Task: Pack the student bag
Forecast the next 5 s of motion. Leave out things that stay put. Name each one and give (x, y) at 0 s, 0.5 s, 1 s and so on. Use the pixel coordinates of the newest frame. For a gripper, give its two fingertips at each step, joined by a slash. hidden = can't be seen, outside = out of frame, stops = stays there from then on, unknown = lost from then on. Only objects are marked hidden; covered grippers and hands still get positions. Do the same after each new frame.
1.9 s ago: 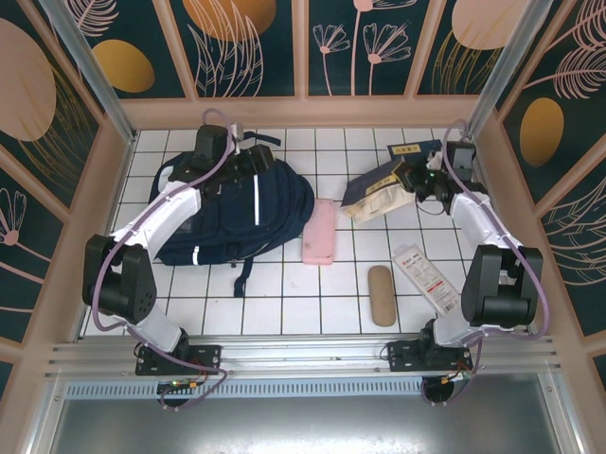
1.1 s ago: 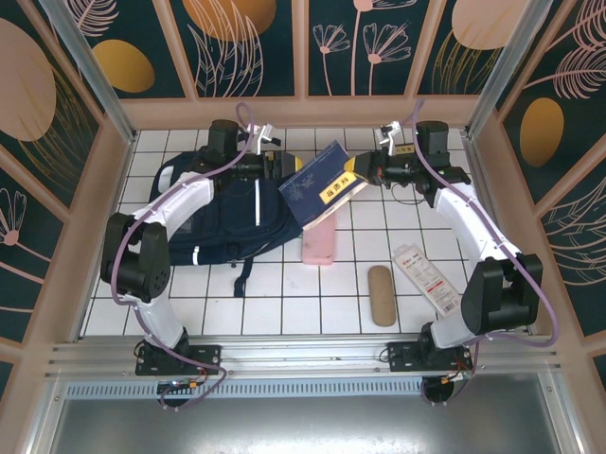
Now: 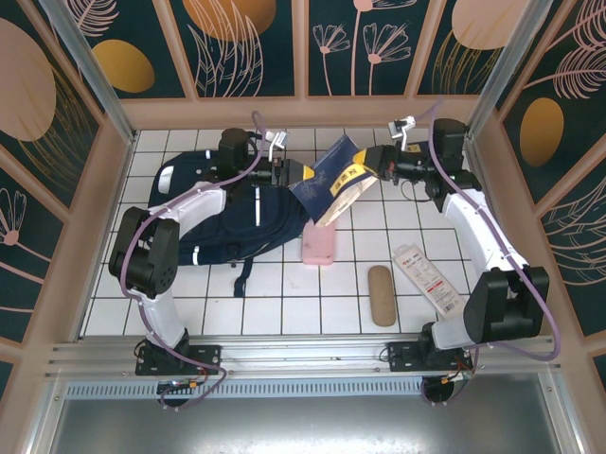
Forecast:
robot's right gripper: (355, 159)/(355, 159) (363, 161)/(364, 163) (372, 153)/(386, 169) (348, 164)/(362, 173) (348, 162)/(352, 165) (358, 166)/(359, 168) (365, 166)/(365, 168) (364, 166)/(364, 168) (367, 159)/(374, 172) (365, 172)/(367, 178) (357, 182)/(357, 183)

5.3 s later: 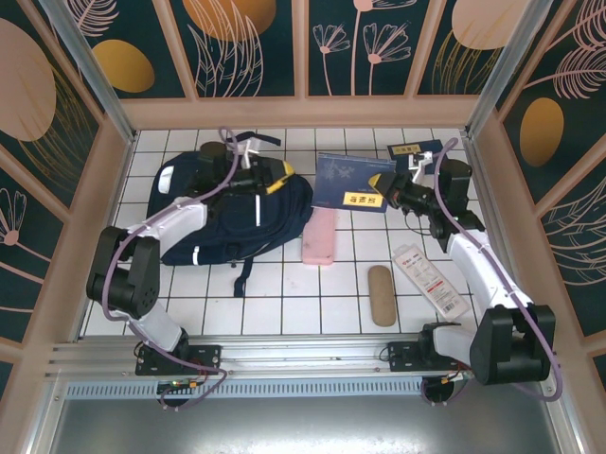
navy backpack: (228, 209) (228, 209) (228, 209) (228, 209) (228, 209) (228, 209) (232, 206) (237, 201) (242, 202) (247, 203) (247, 204)
larger navy book with yellow label: (353, 183) (360, 187) (359, 190) (359, 190) (359, 190) (360, 188) (344, 194) (323, 203) hidden hidden hidden
robot's left gripper: (286, 179)/(292, 171) (251, 183)/(264, 174) (262, 188)/(270, 181) (266, 195)/(274, 188) (263, 195)/(267, 193) (267, 193)/(268, 193) (257, 172)/(258, 172) (244, 161)/(245, 160) (247, 160)/(248, 159) (246, 160)/(246, 160) (241, 160)/(241, 160)
robot's right gripper: (370, 181)/(371, 183) (375, 185)/(376, 186) (375, 188)/(376, 190) (375, 188)/(376, 190) (375, 188)/(376, 190) (376, 187)/(377, 188) (367, 191)/(368, 192) (338, 199)/(340, 201) (289, 195)/(290, 197) (248, 201)/(257, 210) (267, 192)/(281, 203)

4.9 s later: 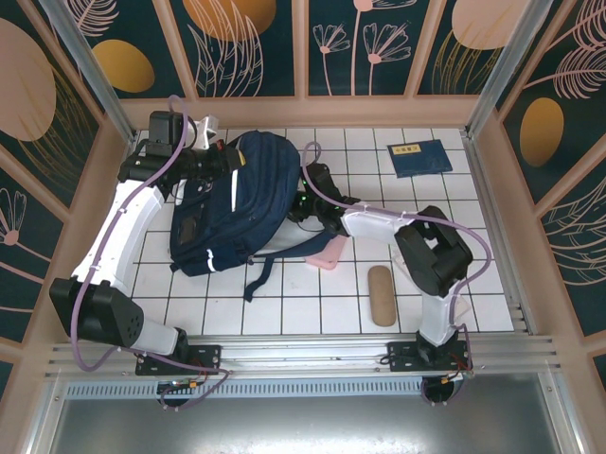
navy backpack: (247, 203) (246, 205) (234, 215) (229, 219) stops
smaller blue book with yellow label: (419, 158) (419, 158) (419, 158) (419, 158) (419, 159) (396, 159) (360, 158) (359, 159) (358, 159) (354, 161) (352, 161)
robot's left gripper: (241, 160)/(242, 160) (239, 161)/(239, 161) (244, 183)/(246, 182) (246, 184)/(249, 183) (246, 183)/(249, 182) (287, 165)/(298, 162) (313, 173)/(324, 168) (320, 164)/(332, 157) (326, 171)/(338, 164) stops
robot's right gripper: (261, 193)/(275, 205) (322, 183)/(333, 194) (395, 131)/(406, 145) (438, 128)/(450, 141) (434, 142)/(447, 157) (410, 150)/(420, 163) (370, 162)/(381, 173) (380, 125)/(393, 137) (378, 143)/(390, 154) (370, 154)/(381, 164) (355, 165)/(364, 174)

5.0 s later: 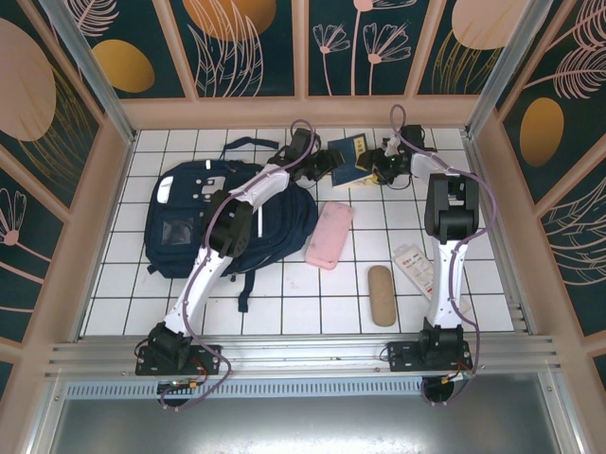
smaller blue book with yellow label: (352, 161) (351, 162) (352, 171) (352, 179) (349, 187) (346, 192) (342, 190) (336, 181) (331, 173) (327, 168) (324, 168)
robot's left gripper: (329, 170)/(340, 162) (328, 172)/(340, 164) (309, 172)/(322, 162) (317, 196)/(325, 182) (329, 194)/(332, 182) (329, 180)/(330, 179) (325, 181)/(326, 179) (325, 170)/(326, 169) (316, 163)/(317, 161) (307, 151)/(307, 149) (300, 155)/(300, 153)
robot's right gripper: (355, 165)/(364, 174) (357, 166)/(361, 170) (360, 164)/(362, 169) (361, 171)/(362, 176) (357, 176)/(358, 181) (358, 182)/(359, 188) (363, 172)/(370, 185) (369, 170)/(384, 187) (346, 192)/(352, 215) (342, 185)/(338, 207) (340, 179)/(339, 182)

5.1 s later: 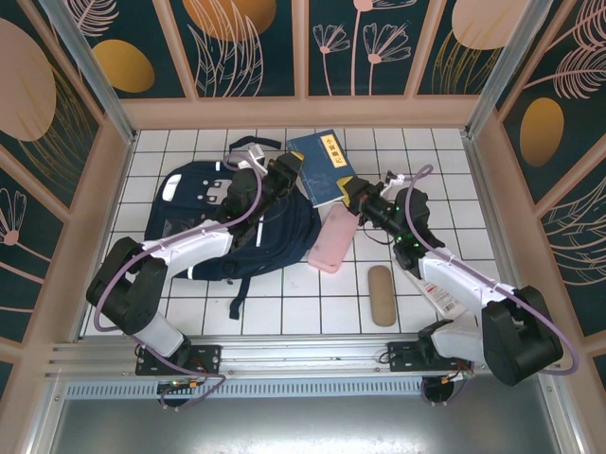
smaller blue book with yellow label: (324, 168) (339, 172) (333, 186) (331, 199) (328, 198) (330, 195) (341, 197) (341, 202) stops
robot's left gripper: (300, 159)/(301, 156) (292, 191)/(298, 175) (300, 197)/(301, 185) (303, 189)/(302, 188) (296, 191)/(296, 190) (293, 193)/(293, 189) (262, 183)/(276, 174) (261, 206)/(279, 198) (255, 202)/(275, 196) (270, 204)/(285, 197) (268, 209)/(280, 205)
robot's right gripper: (341, 181)/(340, 183) (364, 177)/(364, 179) (358, 190)/(358, 192) (352, 205)/(352, 206) (347, 200)/(348, 207) (345, 201)/(345, 202) (362, 201)/(363, 203) (360, 206)/(361, 207) stops

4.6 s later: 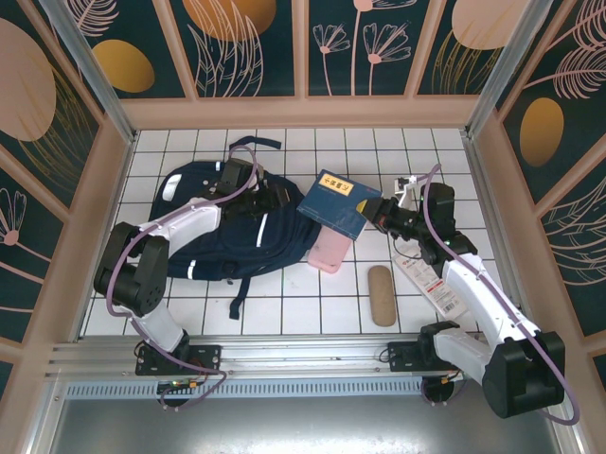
navy backpack: (231, 221) (231, 221) (236, 216) (246, 206) (247, 206) (248, 206) (248, 205) (246, 205) (237, 210) (213, 220) (205, 219)
smaller blue book with yellow label: (339, 205) (340, 205) (341, 206) (334, 208) (297, 209) hidden hidden hidden hidden hidden hidden
pink pencil case: (334, 238) (334, 238) (338, 239) (345, 241) stops
robot's left gripper: (271, 206)/(285, 199) (269, 209)/(276, 207) (265, 189)/(266, 189) (252, 165)/(253, 165) (250, 164)/(251, 164) (251, 162)/(252, 162) (245, 159)/(246, 159) (242, 158)/(242, 158) (216, 167)/(216, 167) (217, 180)/(218, 180) (194, 179)/(195, 178)
robot's right gripper: (358, 207)/(360, 208) (358, 208)/(359, 210) (362, 206)/(363, 207) (354, 214)/(355, 215) (315, 210)/(316, 211) (254, 205)/(256, 206) (242, 196)/(257, 208) (270, 200)/(286, 210) (335, 204)/(360, 214) (345, 226)/(372, 239) (318, 210)/(341, 219)

